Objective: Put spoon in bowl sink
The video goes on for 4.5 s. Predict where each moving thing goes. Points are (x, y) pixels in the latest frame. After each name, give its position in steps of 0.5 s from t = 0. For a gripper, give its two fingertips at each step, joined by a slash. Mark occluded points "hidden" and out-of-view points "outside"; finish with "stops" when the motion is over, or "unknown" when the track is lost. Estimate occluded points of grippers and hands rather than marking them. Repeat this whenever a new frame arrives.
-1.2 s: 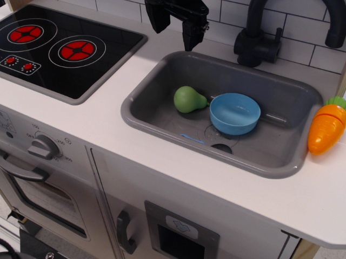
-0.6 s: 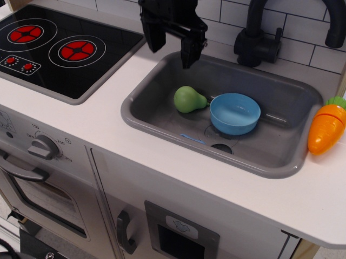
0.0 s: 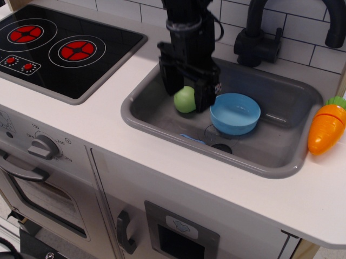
grey spoon with blue handle: (208, 146) (208, 146) (208, 146) (208, 146) (208, 147) (207, 143) (208, 116) (214, 90) (217, 95) (226, 105)
black robot gripper: (171, 95)/(201, 112) (184, 123)/(214, 144) (196, 135)/(227, 153) (205, 145)/(238, 161) (208, 147)/(237, 160) (212, 144)/(236, 156) (215, 116)/(240, 129) (219, 88)/(247, 98) (220, 90)/(250, 101) (224, 96)/(259, 108)

